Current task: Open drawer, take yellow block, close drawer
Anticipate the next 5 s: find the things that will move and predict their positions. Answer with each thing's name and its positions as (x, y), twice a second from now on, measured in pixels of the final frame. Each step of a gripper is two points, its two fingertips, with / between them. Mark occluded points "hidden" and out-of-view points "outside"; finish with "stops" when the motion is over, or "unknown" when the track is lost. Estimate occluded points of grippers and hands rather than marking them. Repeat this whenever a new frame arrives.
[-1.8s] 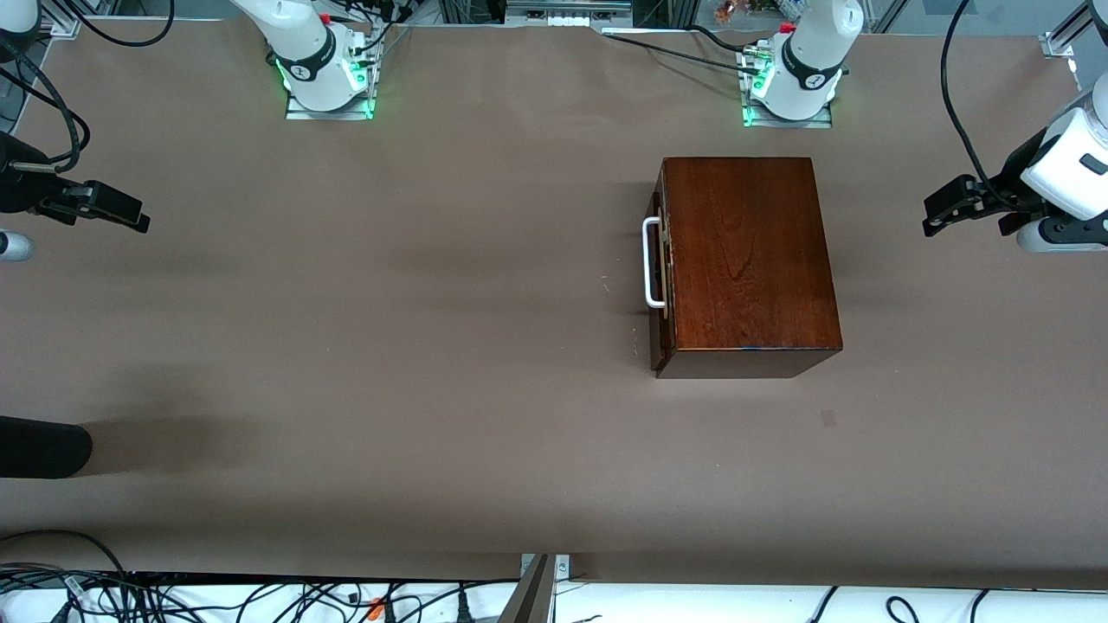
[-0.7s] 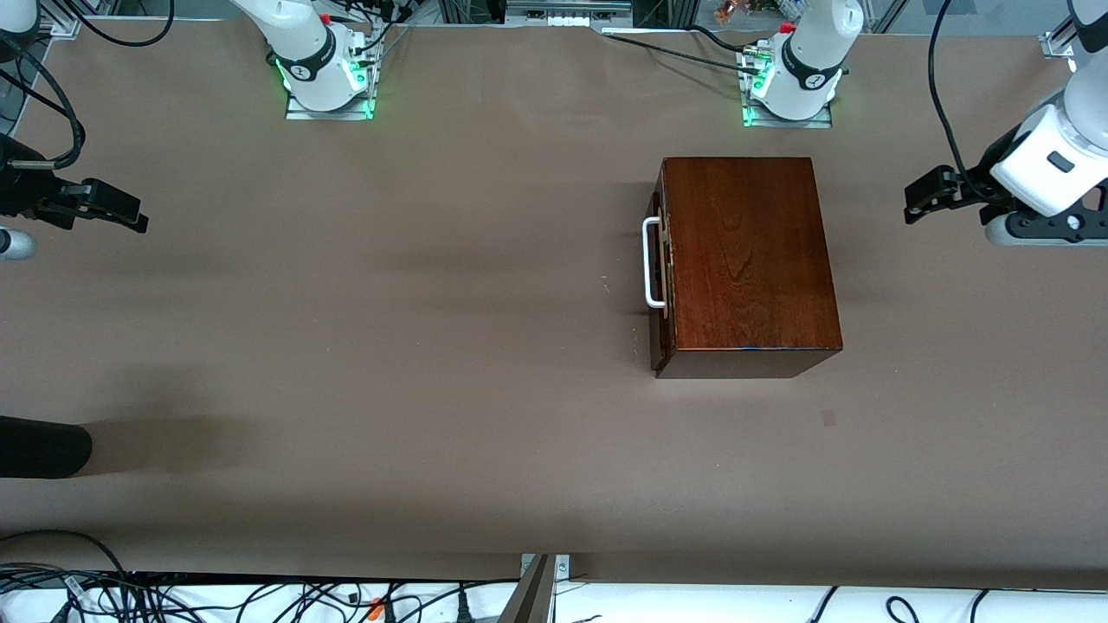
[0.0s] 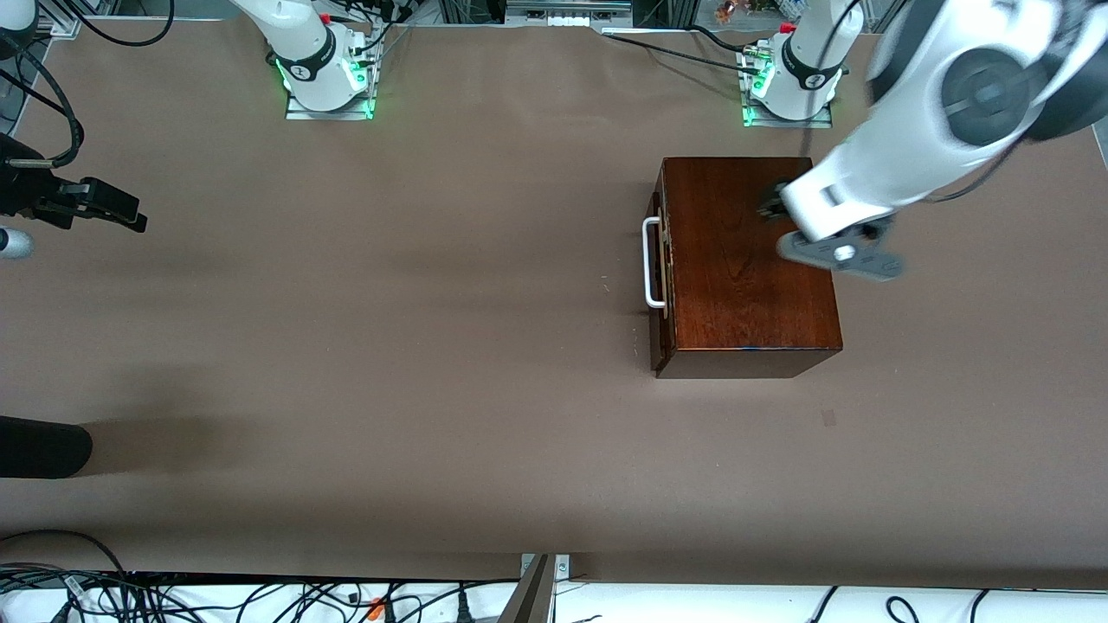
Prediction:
wooden drawer with white handle: (731, 265) (731, 265) (731, 265) (731, 265) (731, 265) (727, 265) (715, 265) (702, 265) (689, 265) stops
yellow block: hidden hidden hidden hidden hidden hidden (670, 251) (663, 251) (653, 251) stops
robot's left gripper: (775, 215)/(838, 231) (645, 254)/(703, 262) (602, 258)/(656, 259) (604, 260)/(654, 259) (607, 265)/(654, 264) (602, 269)/(648, 267) (584, 272)/(631, 267) (574, 274)/(622, 269) (559, 273)/(607, 269) (549, 274)/(597, 270) (549, 261)/(599, 256)

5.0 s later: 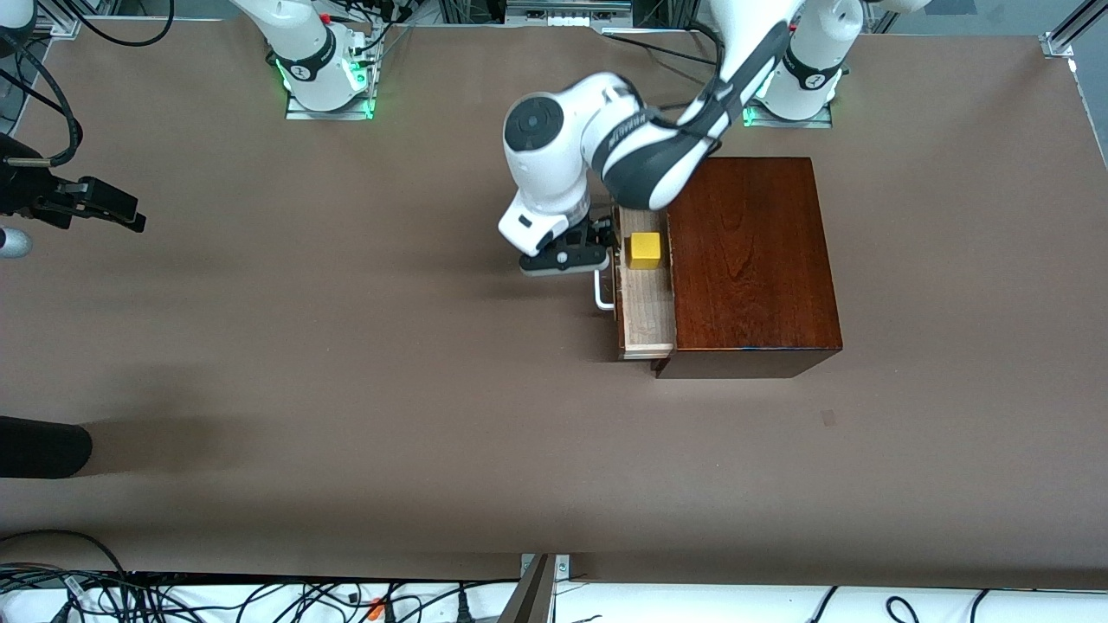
robot's left gripper: (549, 258)/(600, 253) (600, 229)/(660, 224) (774, 222)/(844, 224) (867, 210)/(938, 220) (889, 203)/(958, 213) (889, 207)/(958, 217) (901, 208)/(969, 219) stops
robot's right gripper: (72, 222)/(140, 225) (71, 222)/(139, 225) (93, 218)/(157, 230) (249, 187)/(301, 220) (437, 166)/(464, 214) (552, 165)/(559, 216) (619, 199)/(618, 247) (638, 216)/(635, 261) (642, 221)/(641, 264) stops

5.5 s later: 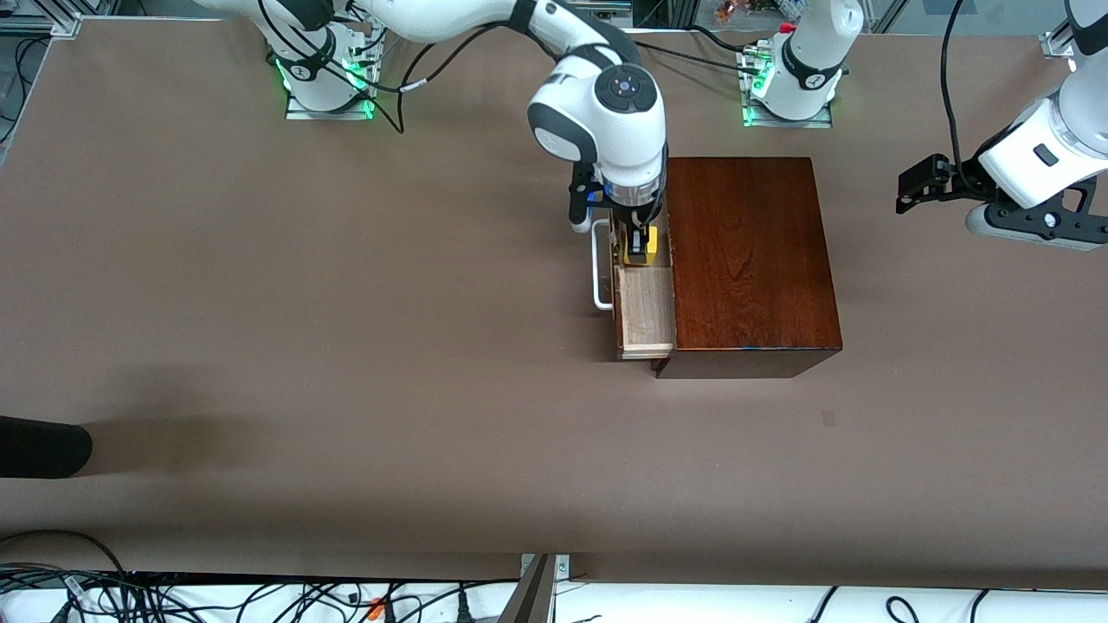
wooden drawer with white handle: (680, 265) (680, 265) (680, 265) (680, 265) (680, 265) (680, 265) (680, 265) (680, 265) (682, 265) (698, 265) (720, 265)
yellow block: (641, 244) (606, 217) (506, 226) (450, 233) (405, 239) (359, 245) (361, 256) (375, 260) (386, 260) stops
robot's left gripper: (901, 207)/(969, 218) (901, 207)/(969, 218) (900, 206)/(967, 218) (884, 197)/(952, 210) (749, 164)/(807, 194) (631, 169)/(673, 210) (579, 197)/(604, 245) (567, 218)/(570, 266) (582, 236)/(579, 282) (605, 237)/(602, 283) (631, 245)/(630, 292)
robot's right gripper: (641, 234)/(640, 259) (617, 206)/(615, 236) (504, 209)/(514, 241) (362, 214)/(381, 242) (318, 214)/(341, 232) (338, 234)/(362, 243) (348, 252)/(372, 256) (373, 258)/(397, 260) (369, 258)/(402, 261) (346, 252)/(389, 256) (273, 215)/(321, 222)

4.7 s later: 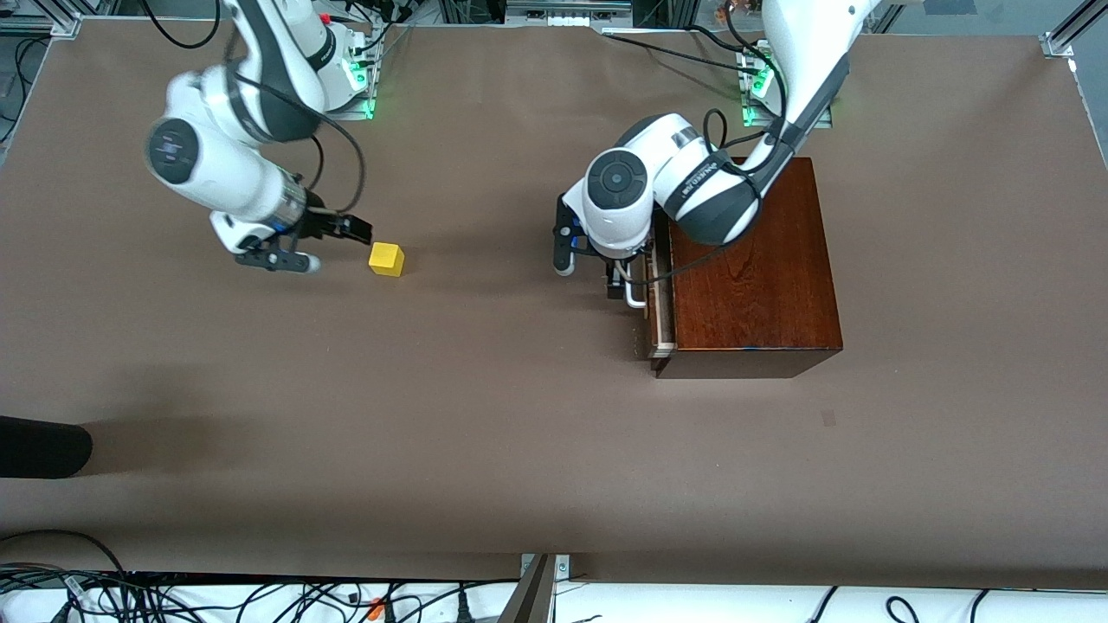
robot's left gripper: (619, 240)/(617, 287) (635, 244)/(634, 292) (638, 245)/(637, 293) (639, 245)/(640, 294) (625, 227)/(633, 279) (711, 203)/(744, 254) (836, 206)/(889, 247) (903, 222)/(975, 237) (923, 225)/(995, 222) stops
robot's right gripper: (321, 234)/(365, 239) (222, 200)/(277, 208) (139, 180)/(205, 190) (97, 197)/(165, 204) (79, 204)/(149, 211) stops

